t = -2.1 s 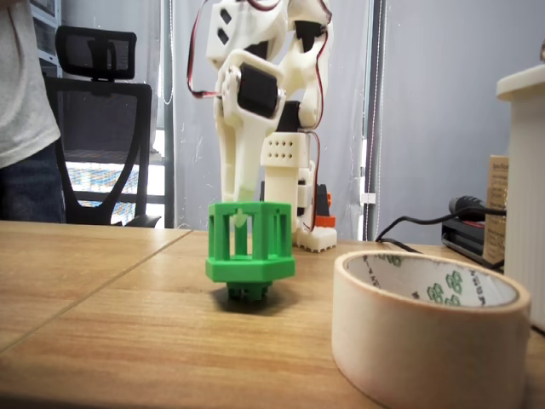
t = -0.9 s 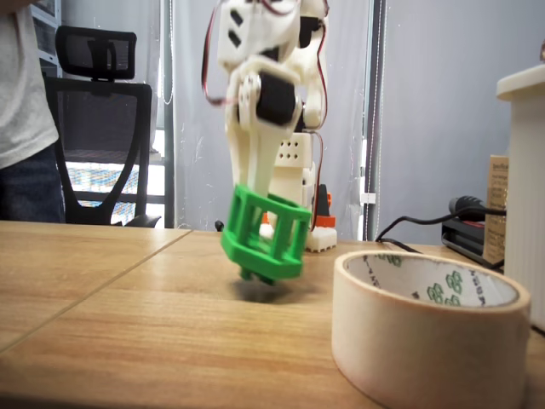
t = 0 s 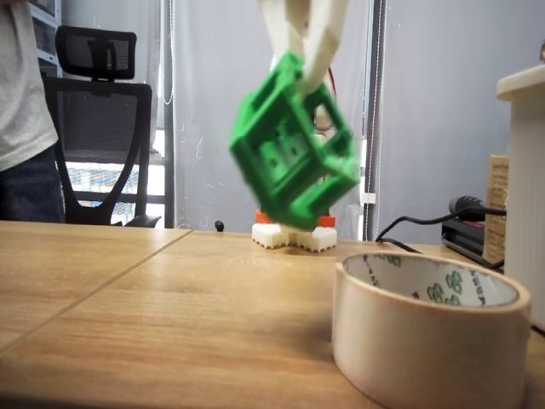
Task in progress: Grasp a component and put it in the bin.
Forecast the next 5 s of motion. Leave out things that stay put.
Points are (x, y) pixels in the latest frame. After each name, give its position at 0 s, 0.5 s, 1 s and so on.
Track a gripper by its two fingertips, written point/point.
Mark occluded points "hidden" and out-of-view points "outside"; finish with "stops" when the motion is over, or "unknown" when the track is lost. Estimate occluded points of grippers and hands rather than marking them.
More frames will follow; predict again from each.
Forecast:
green plastic cage component: (295, 147) (400, 170) (396, 216) (409, 225) (426, 245) (423, 251) (424, 255) (422, 268) stops
white robot gripper: (292, 84)/(303, 95) (377, 113)/(396, 118) (379, 174)/(400, 189) (402, 199)/(428, 214) (438, 206)/(459, 210) (421, 201)/(456, 210) (411, 185)/(475, 188) (359, 143)/(406, 142) (280, 108)/(306, 111) (241, 84)/(258, 67) (219, 176)/(241, 176)

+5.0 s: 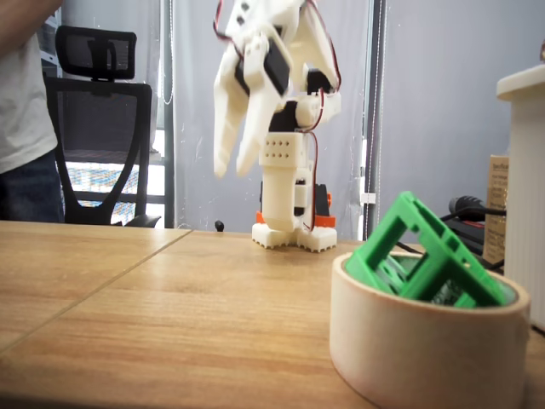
white robot gripper: (219, 176)/(241, 176) (217, 226)/(238, 229) (221, 238)/(243, 243) (230, 247)/(248, 252) (230, 251)/(241, 253) (231, 251)/(238, 253) (232, 257)/(240, 258) (232, 263)/(241, 263) stops

